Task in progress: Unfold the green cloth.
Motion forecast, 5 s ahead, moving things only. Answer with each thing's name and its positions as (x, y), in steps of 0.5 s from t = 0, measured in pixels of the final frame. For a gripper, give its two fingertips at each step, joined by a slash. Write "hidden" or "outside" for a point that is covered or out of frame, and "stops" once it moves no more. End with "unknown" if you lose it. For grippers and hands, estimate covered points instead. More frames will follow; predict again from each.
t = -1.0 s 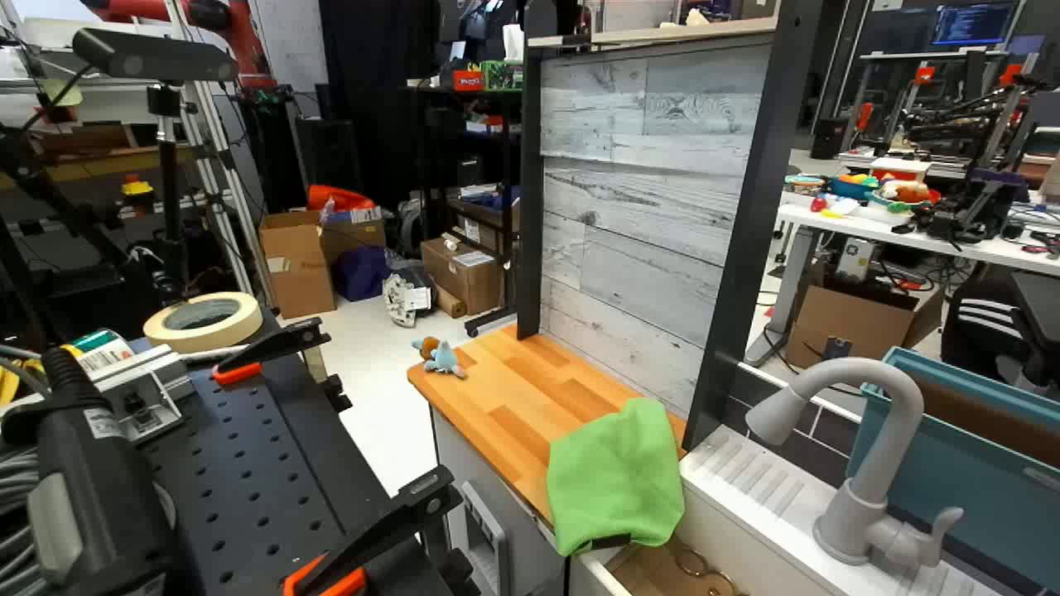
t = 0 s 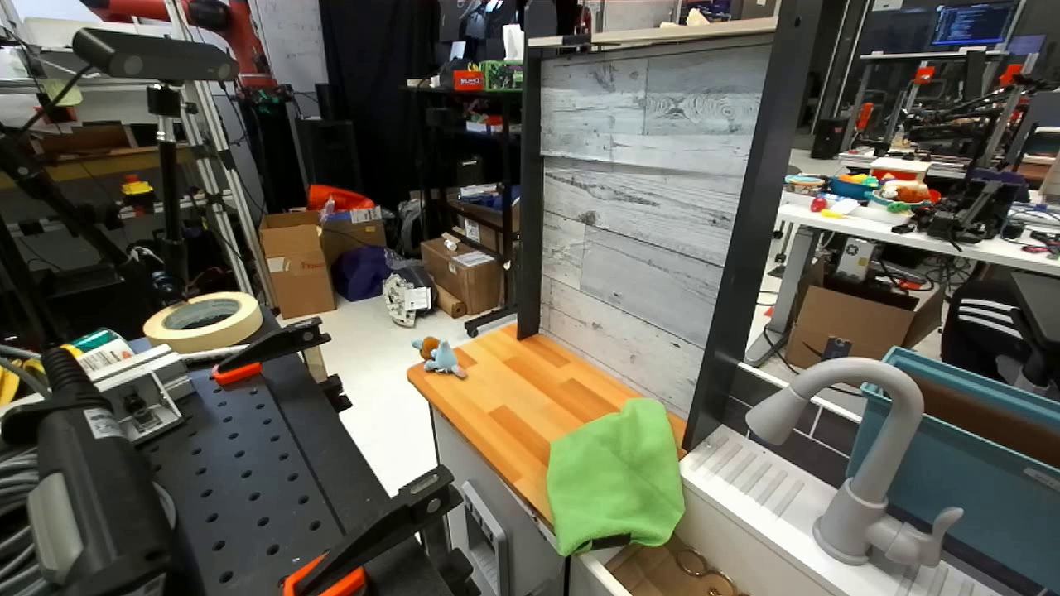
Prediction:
gripper: outside outside outside (622, 15)/(533, 25) (664, 272)/(609, 232) (637, 421)/(596, 362) (631, 514)/(595, 447) (630, 522)/(595, 456) (630, 558)/(596, 486) (612, 587)/(580, 516) (622, 560)/(589, 498)

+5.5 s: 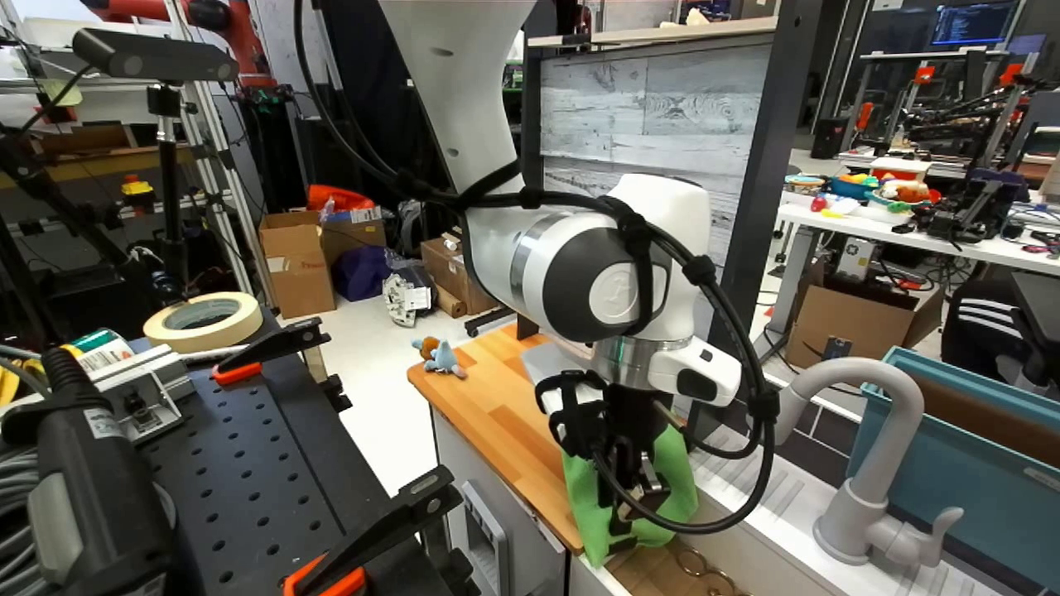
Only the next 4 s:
green cloth: (631, 488) (632, 488) (622, 459) (607, 423) (592, 400) (599, 408) stops
gripper: (620, 532)/(606, 508) (617, 522)/(615, 517) (620, 497)/(618, 493) (584, 398)/(581, 395) (564, 333)/(561, 331) (579, 365)/(577, 363) (582, 395)/(571, 389) (582, 404)/(550, 385) (545, 399)/(511, 372)

